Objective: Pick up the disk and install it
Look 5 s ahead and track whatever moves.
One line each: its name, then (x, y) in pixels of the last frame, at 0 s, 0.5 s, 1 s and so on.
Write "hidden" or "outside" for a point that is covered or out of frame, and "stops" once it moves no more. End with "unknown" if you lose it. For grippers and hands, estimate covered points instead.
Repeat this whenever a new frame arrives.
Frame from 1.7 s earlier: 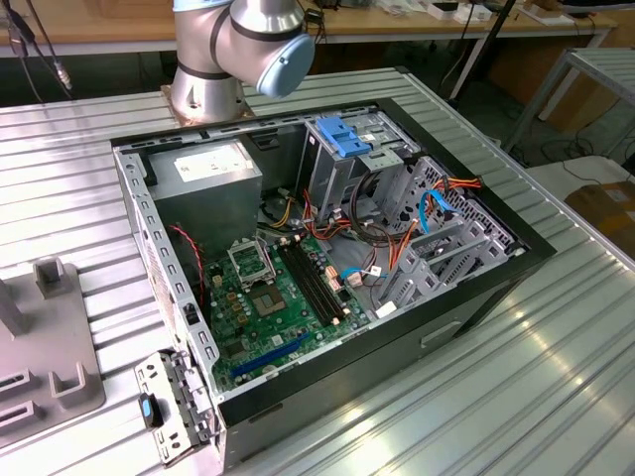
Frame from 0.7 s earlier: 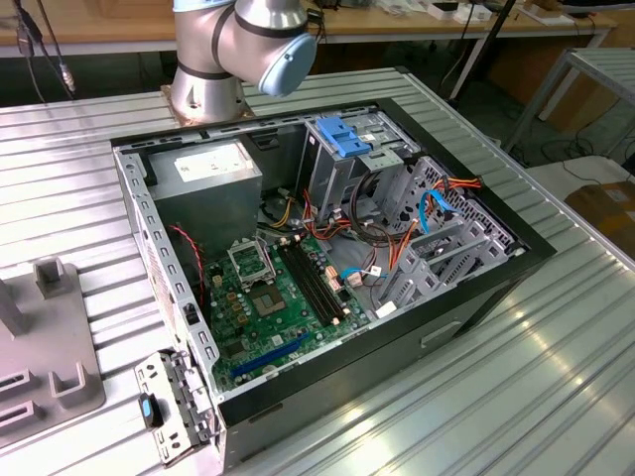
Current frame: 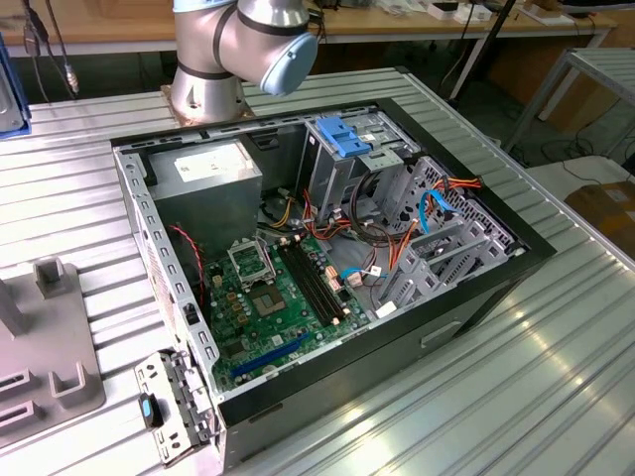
hard disk in blue caddy: (10, 91) (16, 76) (25, 65) (38, 59) (50, 56) (67, 53) (93, 51) (119, 50) (155, 48) (190, 47) (218, 46)

